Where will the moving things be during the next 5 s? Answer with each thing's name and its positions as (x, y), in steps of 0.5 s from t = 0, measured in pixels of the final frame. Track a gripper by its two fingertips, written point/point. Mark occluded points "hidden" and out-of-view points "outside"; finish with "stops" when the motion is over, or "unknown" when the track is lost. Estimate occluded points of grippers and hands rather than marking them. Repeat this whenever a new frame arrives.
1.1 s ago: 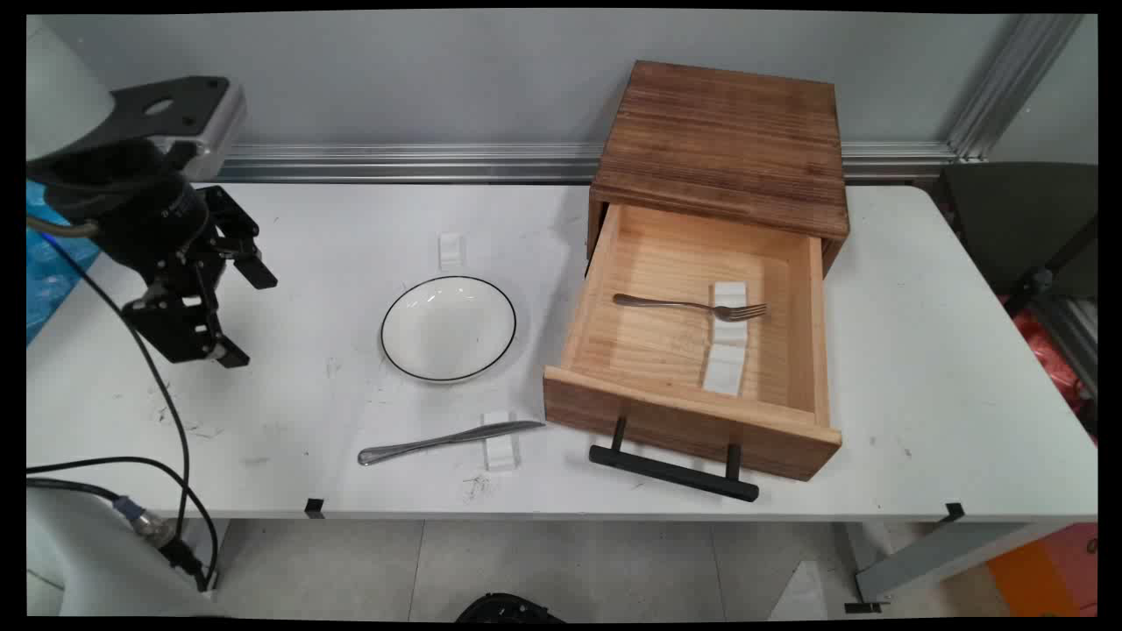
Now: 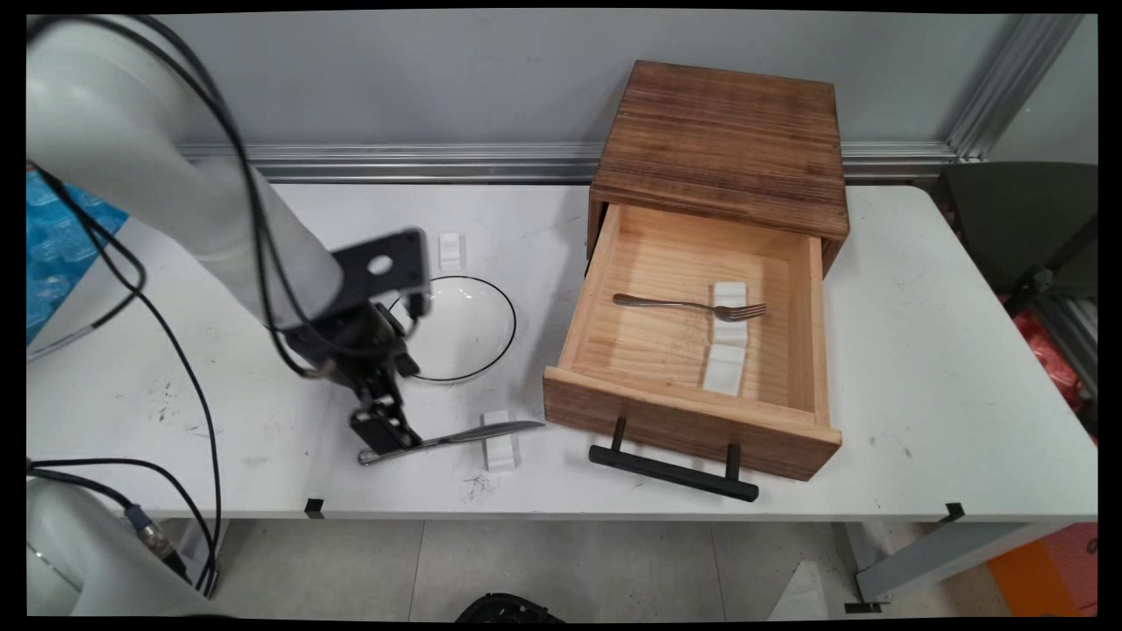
silver table knife: (451, 440) (451, 440) (451, 440) (451, 440) (449, 438) (446, 439) (437, 431) (403, 410) (396, 361) (501, 331) (607, 302)
black robot gripper: (407, 449)/(412, 372) (435, 472)/(428, 419) (438, 476)/(431, 430) (431, 474)/(424, 431) (422, 457)/(418, 440) (415, 452)/(413, 439) (403, 442)/(401, 429) (364, 419)/(364, 407) (354, 370)/(354, 358) (461, 340)/(461, 327) (568, 309)/(568, 297)

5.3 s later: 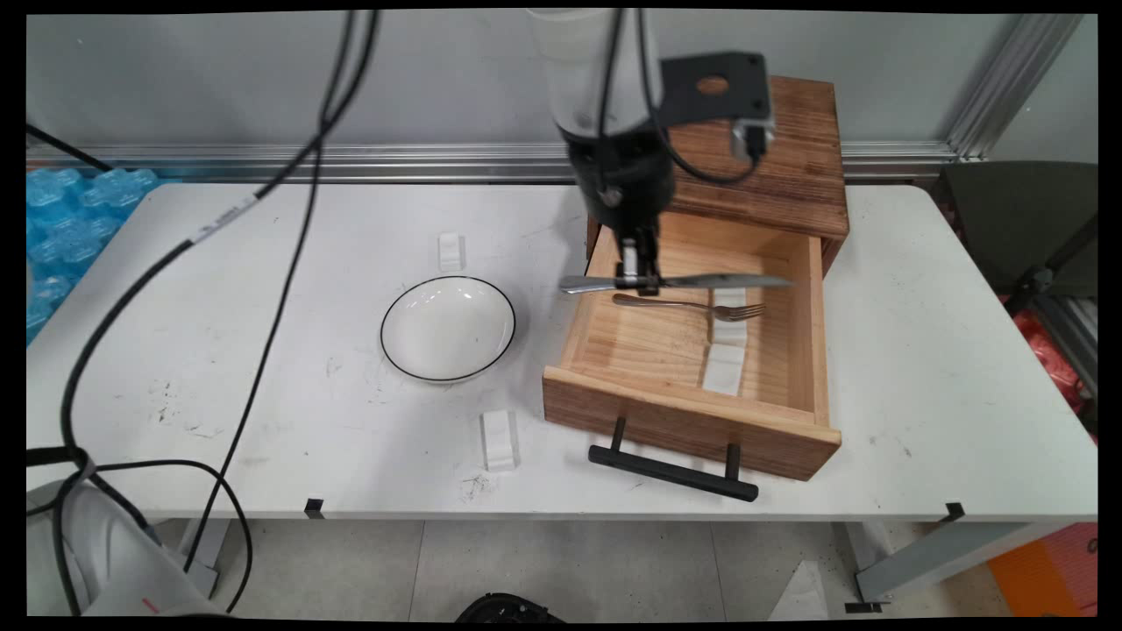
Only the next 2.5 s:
silver table knife: (677, 282) (694, 308) (706, 333) (706, 350) (701, 360) (698, 366)
black robot gripper: (640, 289)/(640, 277) (662, 313)/(663, 301) (676, 337)/(679, 325) (680, 356)/(683, 344) (683, 367)/(687, 354) (685, 375)/(689, 361)

